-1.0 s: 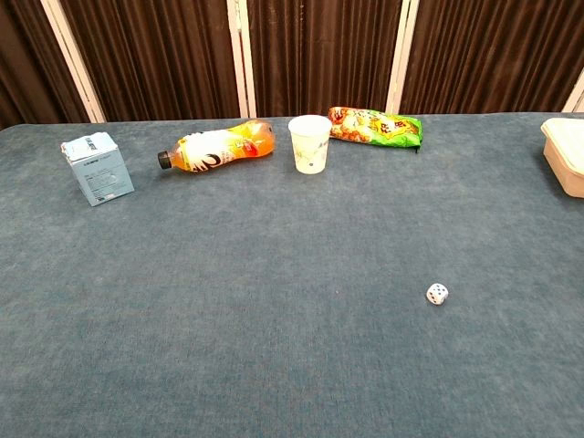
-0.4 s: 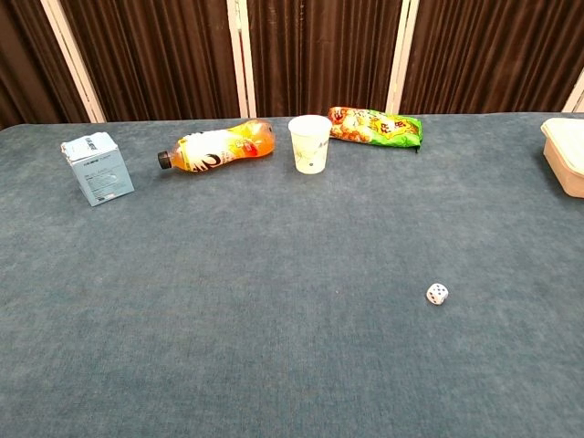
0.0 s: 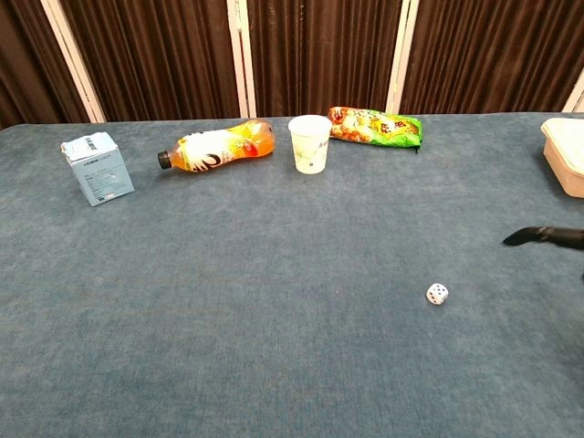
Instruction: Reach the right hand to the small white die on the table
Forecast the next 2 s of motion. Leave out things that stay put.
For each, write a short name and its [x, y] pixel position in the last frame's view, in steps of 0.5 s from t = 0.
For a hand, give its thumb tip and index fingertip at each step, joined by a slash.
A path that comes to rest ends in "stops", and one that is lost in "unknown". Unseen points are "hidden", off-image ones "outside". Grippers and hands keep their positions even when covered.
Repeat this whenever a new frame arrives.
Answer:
robot hand: [582, 276]/[504, 242] [523, 309]/[449, 279] [509, 317]/[440, 289] [509, 317]/[441, 291] [521, 325]/[451, 301]

